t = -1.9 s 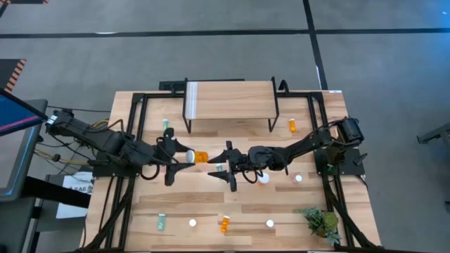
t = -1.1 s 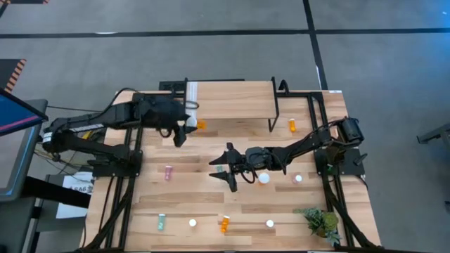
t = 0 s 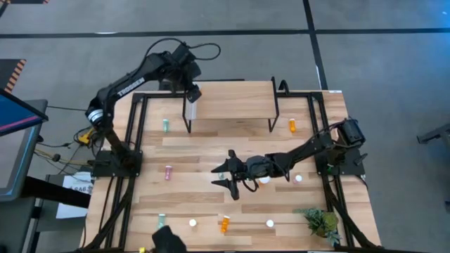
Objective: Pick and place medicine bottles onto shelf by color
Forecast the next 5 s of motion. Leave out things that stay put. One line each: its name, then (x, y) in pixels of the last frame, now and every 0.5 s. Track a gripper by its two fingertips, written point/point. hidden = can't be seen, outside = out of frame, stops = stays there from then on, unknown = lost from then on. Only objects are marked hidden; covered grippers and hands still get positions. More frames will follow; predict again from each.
robot's left gripper: (193, 86)/(197, 93) (194, 84)/(198, 90) (194, 84)/(198, 90) (193, 83)/(199, 91) (192, 70)/(197, 79) (197, 80)/(200, 92) (202, 109)/(202, 122) (210, 120)/(209, 133) (212, 118)/(210, 132) (212, 110)/(211, 125) (215, 135)/(211, 148)
robot's right gripper: (211, 183)/(212, 173) (211, 184)/(212, 173) (211, 184)/(212, 173) (211, 184)/(212, 173) (214, 183)/(215, 172) (238, 156)/(239, 145) (260, 162)/(260, 152) (254, 166)/(257, 159) (263, 156)/(265, 150) (266, 155)/(268, 149) (264, 163)/(266, 157)

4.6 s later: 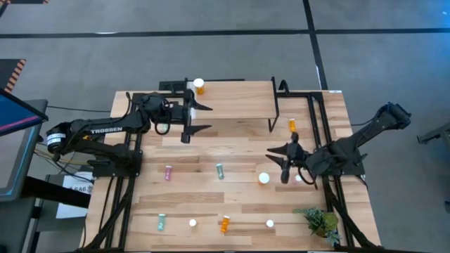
robot's left gripper: (213, 111)/(211, 126) (216, 142)/(213, 156) (217, 152)/(213, 166) (217, 152)/(213, 166) (216, 153)/(212, 167) (216, 150)/(213, 164) (217, 148)/(214, 162) stops
robot's right gripper: (266, 156)/(267, 150) (266, 165)/(267, 159) (268, 179)/(270, 174) (262, 185)/(266, 177) (263, 184)/(268, 172) (263, 185)/(268, 173) (261, 179)/(266, 167) (261, 184)/(266, 173) (268, 192)/(273, 181) (264, 190)/(270, 179) (258, 186)/(264, 175)

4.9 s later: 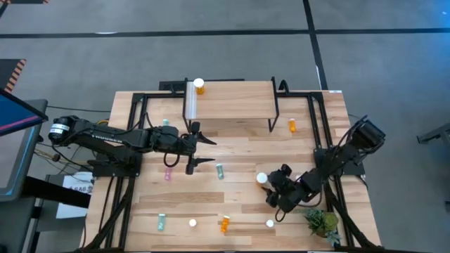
orange medicine bottle with white cap: (262, 179) (261, 179) (254, 177) (246, 174) (241, 171) (239, 170) (236, 168) stops
robot's left gripper: (216, 145)/(215, 159) (216, 145)/(215, 159) (216, 145)/(215, 159) (218, 150)/(215, 164) (229, 155)/(225, 170) (236, 158)/(232, 173) (237, 157)/(233, 173) (238, 157)/(233, 173) (238, 160)/(233, 176) stops
robot's right gripper: (261, 186)/(266, 175) (255, 184)/(261, 174) (255, 182)/(259, 176) (243, 179)/(247, 171) (233, 172)/(237, 163) (232, 171)/(236, 162) (229, 170)/(233, 162) stops

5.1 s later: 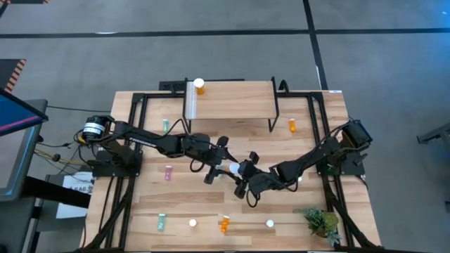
orange medicine bottle with white cap: (234, 168) (234, 167) (234, 167) (233, 167) (233, 167) (229, 165) (228, 166) (231, 175) stops
robot's left gripper: (237, 163)/(233, 173) (235, 160)/(232, 170) (233, 160)/(230, 170) (233, 160)/(230, 170) (233, 160)/(230, 170) (230, 158)/(227, 168) (217, 143)/(216, 153) (205, 142)/(203, 153) (209, 156)/(206, 166) (211, 158)/(208, 168) (212, 158)/(209, 168)
robot's right gripper: (227, 172)/(231, 164) (228, 172)/(232, 164) (228, 172)/(232, 164) (228, 173)/(232, 164) (228, 173)/(232, 164) (227, 173)/(231, 163) (231, 175)/(236, 164) (234, 176)/(238, 165) (238, 186)/(242, 176) (242, 183)/(248, 172) (250, 178)/(255, 166)

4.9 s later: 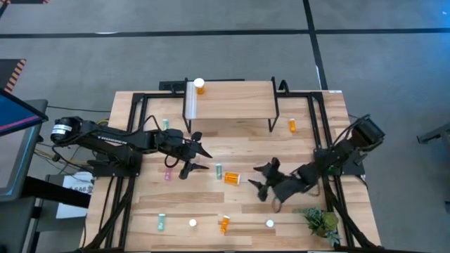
robot's right gripper: (249, 179)/(254, 167) (242, 179)/(247, 166) (239, 180)/(245, 164) (239, 182)/(244, 166) (236, 185)/(242, 168) (236, 185)/(243, 168) (236, 187)/(242, 170) (232, 190)/(238, 175) (232, 190)/(235, 178) (231, 186)/(234, 177) (231, 185)/(234, 176)

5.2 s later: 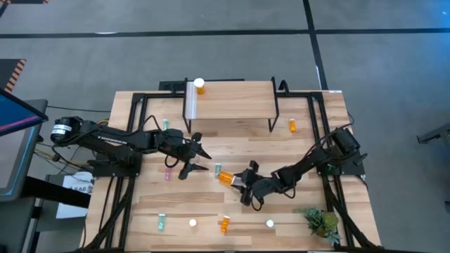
orange medicine bottle with white cap: (226, 179) (229, 170) (229, 166) (229, 164) (229, 167) (229, 168) (229, 168) (224, 166) (215, 166) (214, 161) (214, 160)
robot's left gripper: (211, 160)/(208, 169) (211, 160)/(208, 170) (216, 157)/(212, 171) (224, 159)/(220, 173) (227, 159)/(224, 172) (227, 162)/(224, 170) (227, 162)/(224, 170) (222, 160)/(219, 168) (215, 159)/(211, 168) (214, 155)/(211, 164) (214, 151)/(211, 160)
robot's right gripper: (231, 184)/(234, 176) (233, 177)/(236, 168) (234, 172)/(236, 162) (233, 172)/(236, 162) (234, 174)/(236, 164) (234, 174)/(236, 164) (233, 175)/(236, 163) (243, 176)/(247, 163) (231, 178)/(234, 163) (224, 168)/(227, 153) (215, 168)/(219, 151)

